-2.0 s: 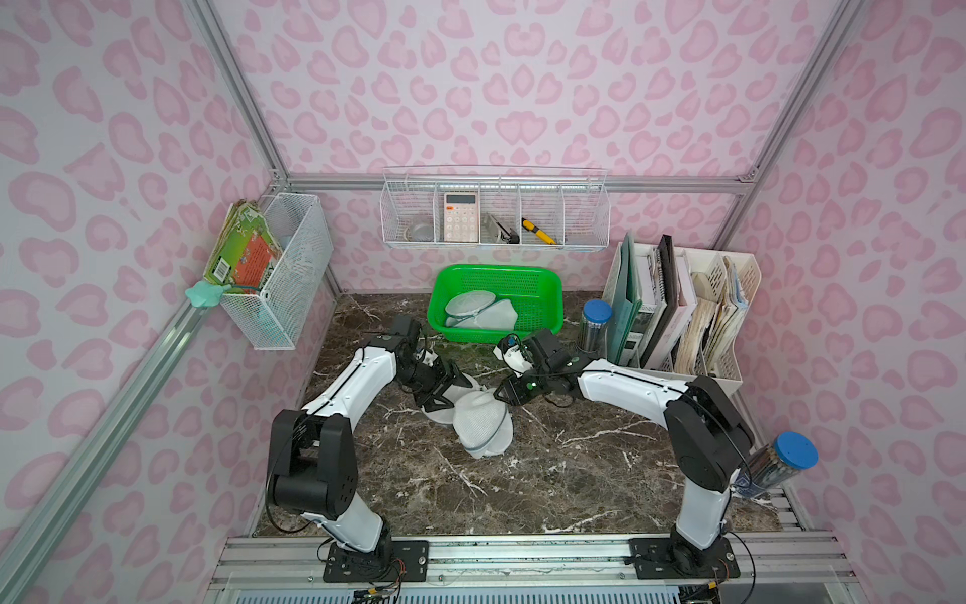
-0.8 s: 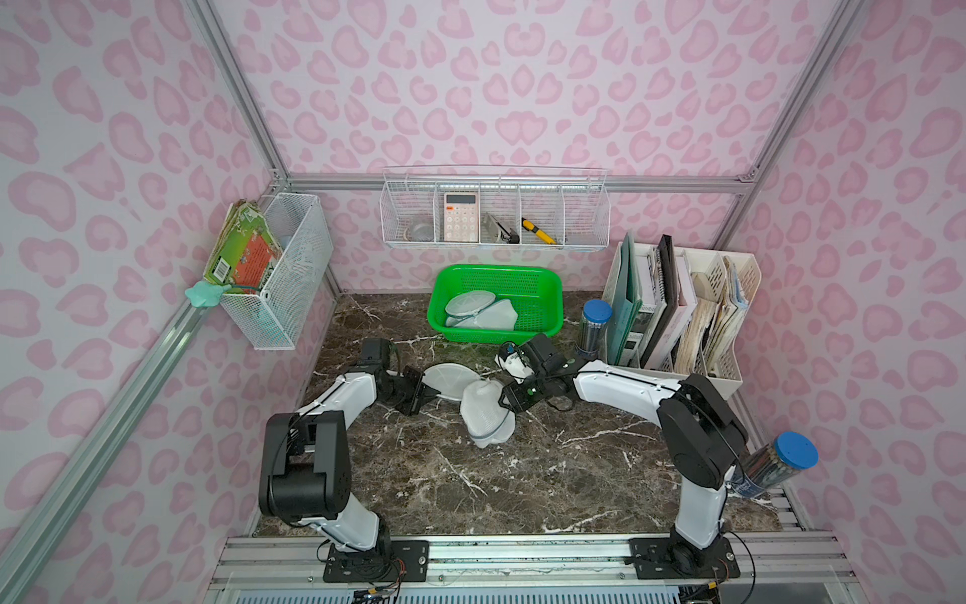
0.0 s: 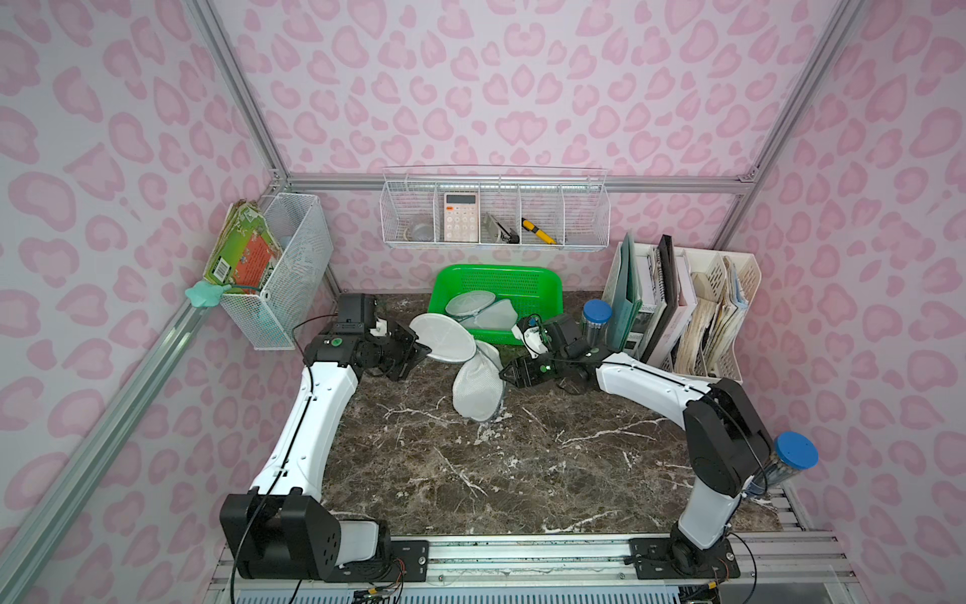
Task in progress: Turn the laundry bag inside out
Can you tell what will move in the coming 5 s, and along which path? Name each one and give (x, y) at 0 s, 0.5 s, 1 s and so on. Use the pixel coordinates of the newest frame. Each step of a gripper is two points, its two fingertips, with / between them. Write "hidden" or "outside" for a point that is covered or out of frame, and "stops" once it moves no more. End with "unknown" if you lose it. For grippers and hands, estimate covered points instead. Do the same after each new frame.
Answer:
white mesh laundry bag: (462, 364) (456, 349) (472, 354) (485, 363) (493, 376) (501, 389) (506, 391) (513, 353) (515, 354) (508, 347) (489, 381)
robot's left gripper: (431, 351)/(431, 350) (432, 357)/(432, 356) (434, 349)/(435, 349) (474, 359)/(475, 358) (490, 378)/(492, 379) (488, 378)/(490, 379) (489, 380)/(491, 381) (461, 377)/(484, 390) (449, 363)/(480, 376) (459, 360)/(485, 367) (457, 367)/(475, 366)
robot's right gripper: (501, 375)/(519, 368) (483, 376)/(502, 365) (516, 351)/(538, 344) (533, 353)/(557, 350) (545, 358)/(570, 357) (520, 364)/(541, 364) (517, 367)/(518, 367) (526, 315)/(527, 315) (534, 303)/(535, 303) (517, 304)/(518, 304) (490, 344)/(492, 344)

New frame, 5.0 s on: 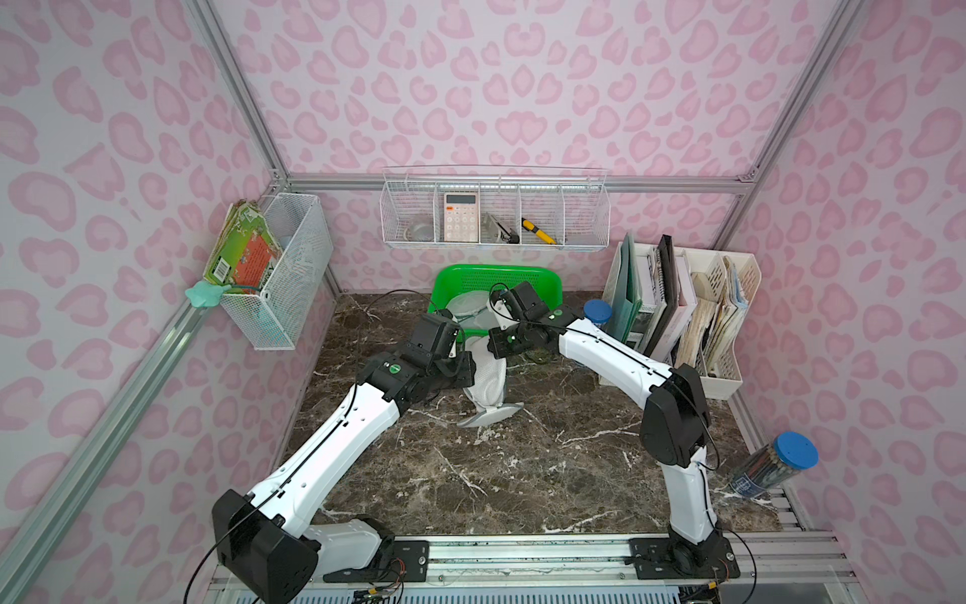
white mesh laundry bag: (488, 384) (509, 433) (509, 433) (509, 433) (508, 433) (506, 431) (510, 415) (514, 408) (516, 400) (515, 389) (514, 379)
robot's left gripper: (457, 368)/(475, 366) (479, 364)/(493, 361) (511, 388)/(524, 389) (531, 429)/(544, 435) (536, 435)/(555, 446) (531, 440)/(536, 444) (531, 392)/(532, 393) (514, 371)/(516, 371) (522, 366)/(523, 366) (521, 366)/(522, 366) (494, 364)/(495, 364)
robot's right gripper: (489, 346)/(493, 345) (511, 340)/(529, 341) (560, 356)/(591, 363) (620, 379)/(652, 396) (631, 390)/(663, 407) (628, 392)/(659, 408) (620, 379)/(651, 394) (561, 384)/(590, 391) (535, 402)/(552, 411) (541, 411)/(542, 411) (572, 384)/(572, 384)

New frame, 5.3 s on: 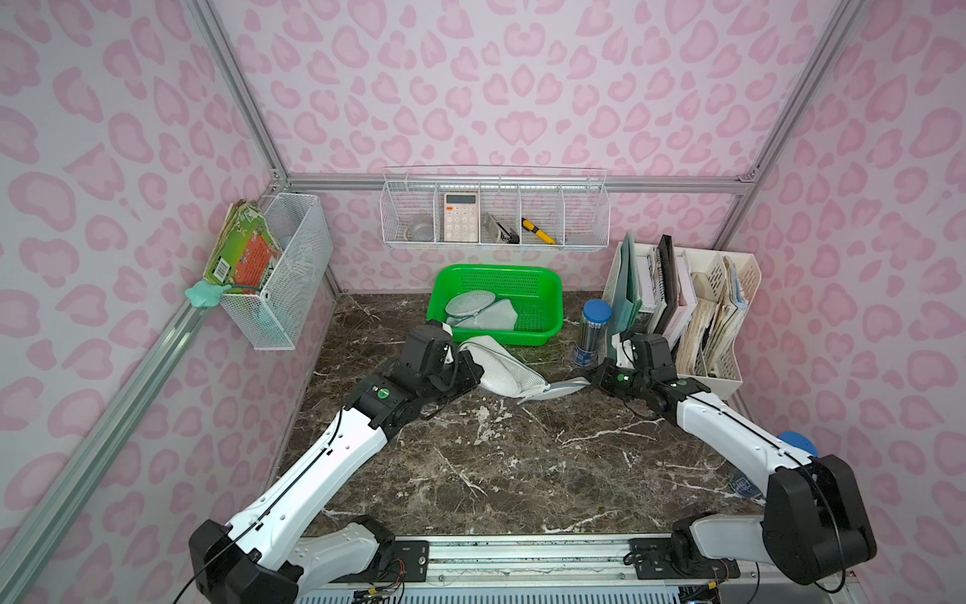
white mesh laundry bag: (513, 373) (521, 399) (529, 426) (527, 436) (528, 438) (551, 402) (568, 394) (564, 409) (552, 431) stops
robot's left gripper: (481, 370)/(482, 369) (485, 386)/(485, 385) (494, 417)/(495, 417) (492, 427)/(492, 427) (492, 426)/(493, 426) (491, 423)/(492, 423) (496, 429)/(497, 429) (493, 420)/(494, 420) (503, 418)/(504, 418) (508, 414)/(508, 414) (511, 414)/(511, 414)
robot's right gripper: (586, 374)/(586, 375) (612, 361)/(612, 361) (588, 396)/(597, 396) (568, 415)/(589, 416) (552, 422)/(558, 422) (606, 373)/(607, 373) (650, 354)/(651, 354) (627, 376)/(628, 376) (587, 374)/(608, 371) (520, 382)/(532, 376) (532, 377)/(533, 377)

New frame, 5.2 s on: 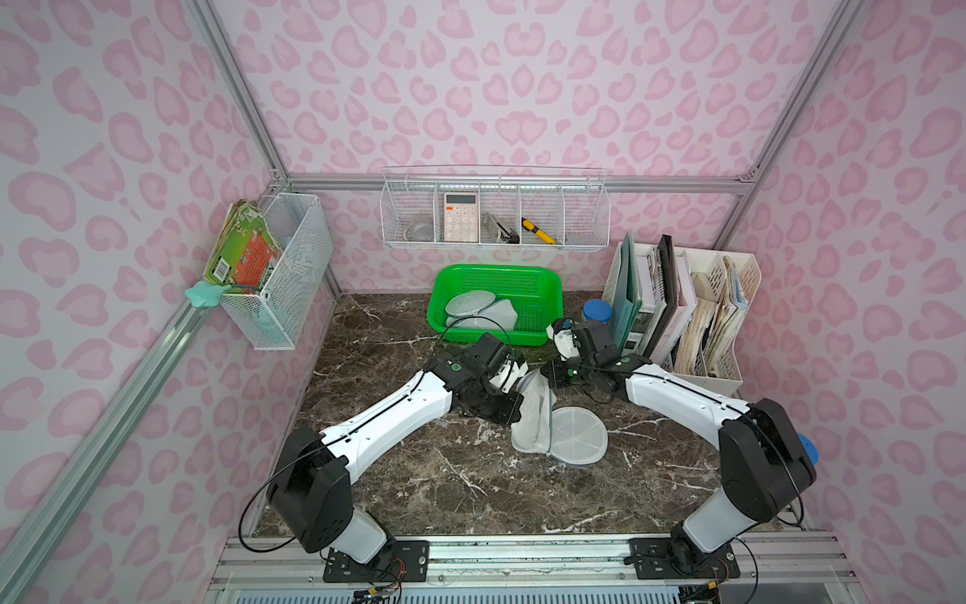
white mesh laundry bag: (554, 424) (525, 419) (520, 415) (503, 401) (504, 400) (507, 398) (510, 398) (509, 407) (518, 409) (537, 391) (539, 403)
robot's left gripper: (518, 418)/(519, 419) (486, 392)/(487, 392) (479, 390)/(480, 390) (484, 389)/(485, 388) (491, 388)/(491, 388) (493, 392)/(494, 392) (501, 394)/(502, 395) (500, 408)/(500, 408) (505, 418)/(505, 419) (508, 439)/(510, 445) (488, 427)/(499, 445)
robot's right gripper: (542, 370)/(543, 370) (559, 386)/(559, 386) (576, 389)/(587, 391) (563, 415)/(581, 418) (537, 399)/(556, 401) (520, 398)/(533, 398) (534, 393)/(546, 393) (520, 400)/(532, 397) (534, 391)/(535, 391) (557, 343)/(558, 343) (564, 347)/(565, 347)

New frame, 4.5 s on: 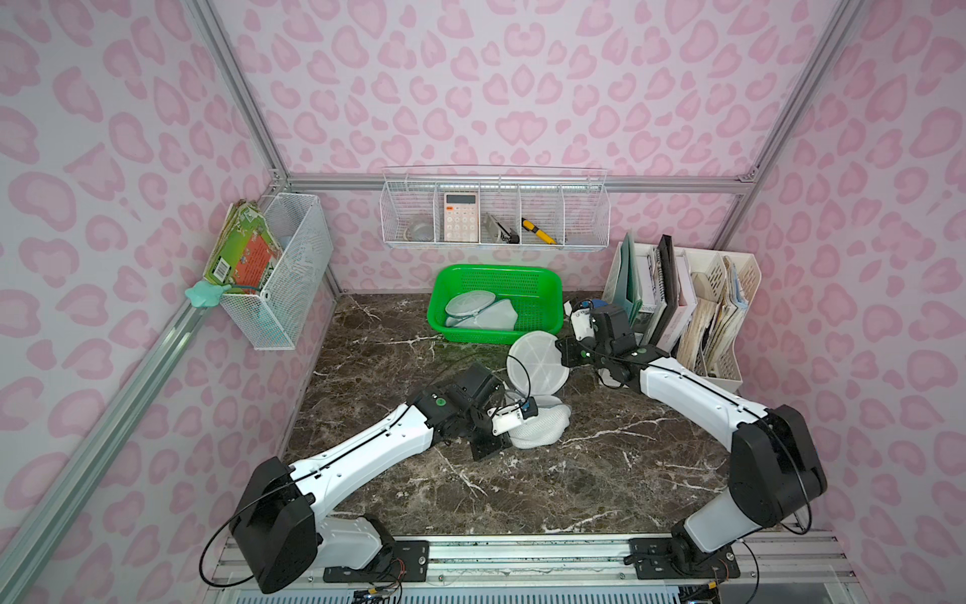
white mesh laundry bag: (537, 391) (539, 403) (537, 408) (545, 400) (548, 402) (545, 398) (544, 413) (543, 419) (549, 410) (550, 392) (552, 386)
robot's left gripper: (508, 439)/(510, 445) (488, 427)/(499, 445) (488, 399)/(508, 408) (548, 399)/(548, 399) (540, 416)/(540, 416) (506, 409)/(508, 409) (520, 413)/(530, 412) (538, 434)/(541, 433) (532, 442)/(532, 442) (532, 441)/(533, 441) (525, 429)/(530, 428)
robot's right gripper: (557, 343)/(558, 343) (564, 347)/(565, 347) (570, 345)/(571, 345) (585, 346)/(586, 346) (593, 349)/(594, 349) (607, 363)/(608, 363) (595, 377)/(596, 377) (595, 376)/(597, 376) (606, 364)/(607, 364) (594, 324)/(596, 324) (592, 327)/(593, 328)

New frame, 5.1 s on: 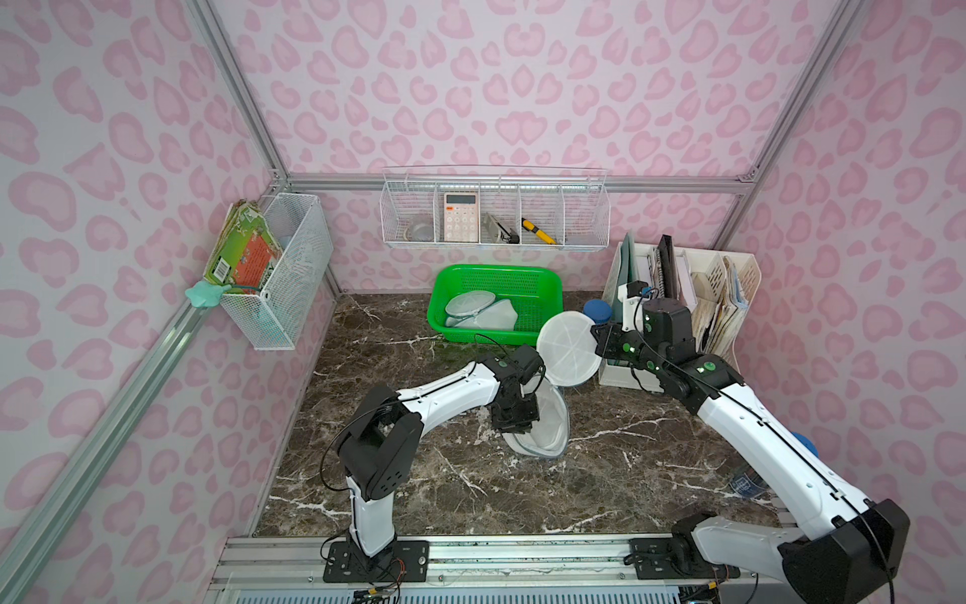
white mesh laundry bag: (552, 385) (553, 388) (557, 387) (553, 380) (547, 382) (545, 393) (544, 404) (543, 407) (542, 410) (540, 408) (529, 410)
robot's left gripper: (525, 431)/(530, 430) (542, 428)/(543, 428) (555, 435)/(555, 435) (549, 439)/(550, 439) (528, 434)/(534, 432) (517, 414)/(526, 407) (522, 395)/(528, 379) (533, 393)/(537, 376) (530, 400)/(534, 383) (534, 391)/(534, 390) (535, 367)/(535, 367)
robot's right gripper: (592, 328)/(593, 329) (593, 333)/(594, 333) (598, 335)/(599, 335) (583, 295)/(584, 296) (587, 308)/(588, 308) (592, 331)/(593, 331) (585, 351)/(586, 351) (585, 355)/(586, 355) (579, 359)/(580, 358) (578, 363)/(579, 362) (539, 420)/(546, 407)

